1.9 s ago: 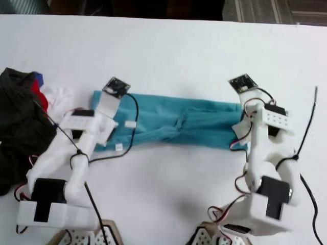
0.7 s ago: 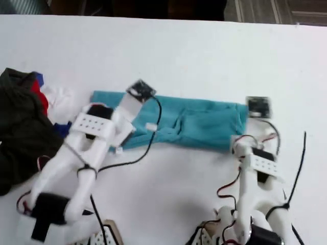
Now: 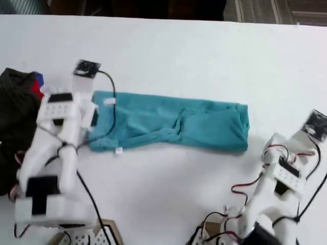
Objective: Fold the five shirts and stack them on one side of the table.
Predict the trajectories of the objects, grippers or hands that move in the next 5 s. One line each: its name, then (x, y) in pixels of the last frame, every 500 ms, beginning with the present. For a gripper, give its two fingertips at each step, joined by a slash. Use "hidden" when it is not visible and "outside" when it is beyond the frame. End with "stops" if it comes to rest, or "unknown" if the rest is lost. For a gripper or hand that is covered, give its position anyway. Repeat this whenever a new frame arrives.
teal shirt: (169, 123) (169, 123) (168, 123) (159, 122) (165, 121) (179, 122) (189, 122) (194, 122) stops
left gripper: (81, 128)/(92, 129) (84, 128)/(100, 127) (88, 126)/(99, 127) (83, 124)/(88, 125) (113, 115)/(118, 116) (157, 112)/(162, 114) (191, 116)/(196, 119) (190, 107)/(196, 111) (164, 90)/(173, 94) (103, 89)/(113, 91) (66, 103)/(77, 104)
right gripper: (267, 152)/(273, 156) (264, 145)/(270, 148) (264, 145)/(270, 148) (264, 145)/(270, 148) (264, 145)/(270, 148) (269, 146)/(275, 150) (278, 148)/(283, 152) (279, 147)/(285, 152) (277, 145)/(282, 149) (266, 142)/(271, 146) (257, 140)/(263, 143)

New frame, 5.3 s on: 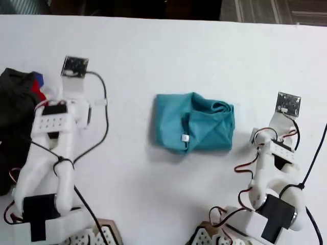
right gripper: (256, 140)/(262, 142) (256, 134)/(262, 135) (236, 120)/(243, 121) (201, 102)/(210, 100) (203, 107)/(208, 106) (231, 99)/(237, 99) (230, 92)/(238, 91) (224, 94)/(232, 92) (217, 98)/(225, 96) (205, 110)/(211, 107) (193, 121)/(198, 119)

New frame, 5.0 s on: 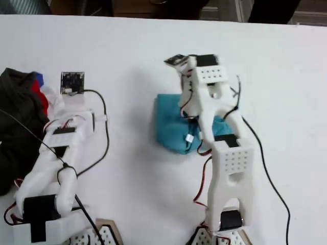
right gripper: (193, 121)/(198, 119) (214, 140)/(218, 138) (204, 132)/(212, 127) (217, 145)/(228, 140) (223, 148)/(230, 145) (222, 148)/(227, 146) (225, 144)/(230, 142) (230, 136)/(235, 133) (241, 125)/(249, 121) (233, 115)/(241, 112) (220, 106)/(227, 104)

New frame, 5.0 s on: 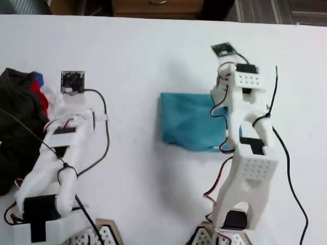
teal shirt: (201, 121) (199, 121) (199, 121) (199, 121) (199, 121) (198, 121) (210, 112) (242, 91) (263, 81) (264, 83) (264, 84)
right gripper: (220, 106)/(227, 104) (189, 94)/(196, 91) (162, 103)/(169, 99) (207, 92)/(215, 89) (213, 120)/(228, 115) (214, 124)/(225, 121) (229, 119)/(235, 116) (262, 98)/(267, 97) (279, 94)/(284, 93) (278, 98)/(284, 96) (288, 94)/(296, 93)

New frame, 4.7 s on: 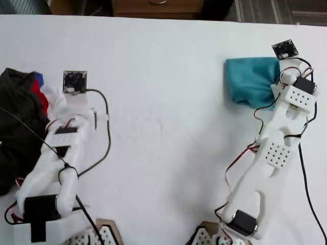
black shirt with white print: (22, 132) (22, 132) (22, 132) (22, 132) (22, 132) (22, 132) (22, 132) (22, 132) (23, 132) (24, 133) (28, 126)
left gripper: (78, 127)/(88, 127) (78, 127)/(88, 127) (78, 128)/(88, 128) (78, 128)/(88, 128) (79, 128)/(89, 128) (76, 129)/(86, 130) (57, 139)/(68, 139) (38, 148)/(50, 148) (36, 156)/(50, 155) (49, 154)/(55, 155) (63, 121)/(68, 121)
right gripper: (277, 99)/(284, 97) (295, 90)/(304, 90) (308, 80)/(317, 80) (280, 109)/(289, 109) (235, 132)/(245, 130) (200, 151)/(209, 147) stops

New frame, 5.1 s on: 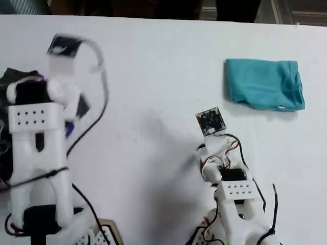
black shirt with white print: (30, 125) (87, 99) (117, 101) (99, 124) (92, 135) (92, 135) (92, 135) (92, 135) (88, 134) (79, 133) (77, 134)
red shirt: hidden hidden (54, 107) (52, 105) (50, 101) (49, 99) (49, 99) (49, 99) (48, 99) (45, 97) (45, 97)
blue shirt: (33, 115) (28, 118) stops
left gripper: (66, 112)/(71, 113) (118, 41)/(124, 43) (133, 18)/(140, 21) (67, 82)/(72, 83) (36, 153)/(44, 153) (21, 136)/(38, 137) (33, 120)/(51, 123) (38, 132)/(56, 135) (33, 114)/(40, 115) (19, 92)/(24, 93) (19, 92)/(24, 93)
right gripper: (199, 149)/(208, 145) (199, 149)/(208, 145) (199, 148)/(208, 145) (199, 148)/(208, 145) (199, 147)/(208, 144) (190, 145)/(199, 141) (193, 148)/(202, 144) (193, 148)/(202, 144) (186, 147)/(195, 142) (153, 143)/(163, 135) (122, 149)/(134, 138)

